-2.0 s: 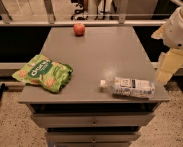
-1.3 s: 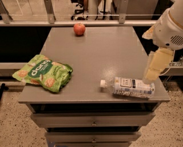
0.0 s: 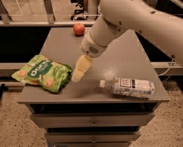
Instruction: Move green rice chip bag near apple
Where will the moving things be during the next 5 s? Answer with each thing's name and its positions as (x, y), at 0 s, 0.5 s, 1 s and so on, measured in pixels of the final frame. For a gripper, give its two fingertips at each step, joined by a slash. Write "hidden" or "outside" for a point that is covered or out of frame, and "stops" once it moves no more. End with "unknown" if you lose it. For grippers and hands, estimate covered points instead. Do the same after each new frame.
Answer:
green rice chip bag: (45, 73) (45, 73) (45, 73) (46, 72) (49, 69) (65, 57) (77, 48) (87, 40) (102, 29) (111, 24) (111, 22)
robot gripper: (75, 81)/(73, 73) (66, 81)/(66, 74) (58, 82)/(58, 74) (53, 82)/(53, 75) (54, 80)/(54, 75) (72, 63)/(72, 60) (82, 55)/(82, 52) (91, 48)/(91, 45) (104, 37)/(104, 34) (111, 32)/(110, 30) (110, 30)/(110, 27)

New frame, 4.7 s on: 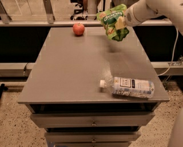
green rice chip bag: (114, 22) (110, 22) (105, 22) (102, 24) (99, 25) (98, 26) (100, 29) (100, 29) (99, 29) (97, 29) (95, 29)
robot gripper: (113, 30)/(113, 28) (108, 29)/(108, 27) (104, 29)/(103, 27) (100, 29)/(100, 27) (97, 29)/(97, 27) (93, 29)/(95, 26) (89, 27)/(95, 24) (89, 27)/(95, 24) (86, 27)/(91, 24) (82, 28)/(87, 25) (78, 29)/(82, 25)

